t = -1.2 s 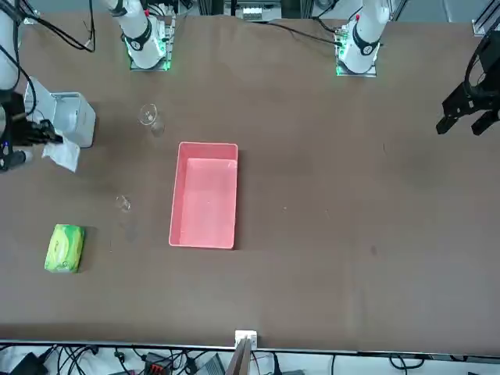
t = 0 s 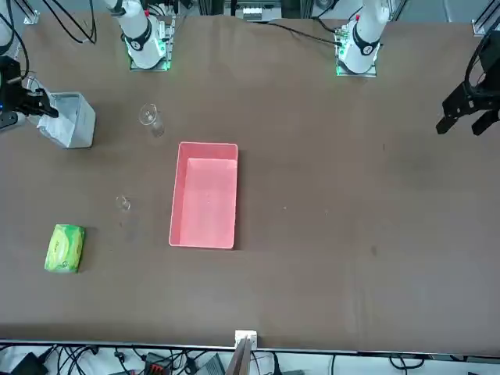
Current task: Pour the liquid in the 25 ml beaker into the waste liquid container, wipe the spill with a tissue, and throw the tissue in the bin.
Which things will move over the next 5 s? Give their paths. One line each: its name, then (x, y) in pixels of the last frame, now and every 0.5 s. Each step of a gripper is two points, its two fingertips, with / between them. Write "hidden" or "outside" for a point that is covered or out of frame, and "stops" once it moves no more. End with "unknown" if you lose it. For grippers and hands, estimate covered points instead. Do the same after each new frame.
white tissue: (55, 126) (54, 122) (53, 118) (52, 114) (54, 95) (57, 93) (57, 97) (58, 105) (64, 119) (66, 123) (66, 123)
left gripper: (58, 112)/(57, 116) (56, 109)/(55, 112) (55, 105)/(54, 108) (53, 101)/(52, 104) (57, 88)/(56, 91) (59, 87)/(59, 90) (60, 91)/(59, 94) (61, 95)/(55, 97) (60, 98)/(44, 100) (49, 105)/(27, 107) (34, 119)/(3, 121)

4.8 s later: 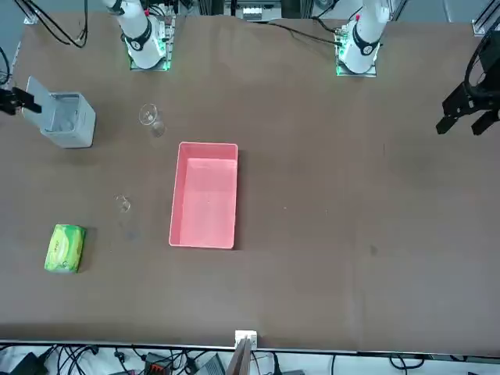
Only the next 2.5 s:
left gripper: (41, 110)/(14, 113) (35, 119)/(4, 121) (40, 122)/(6, 122) (46, 126)/(11, 126) (61, 132)/(28, 129) (62, 131)/(29, 128)

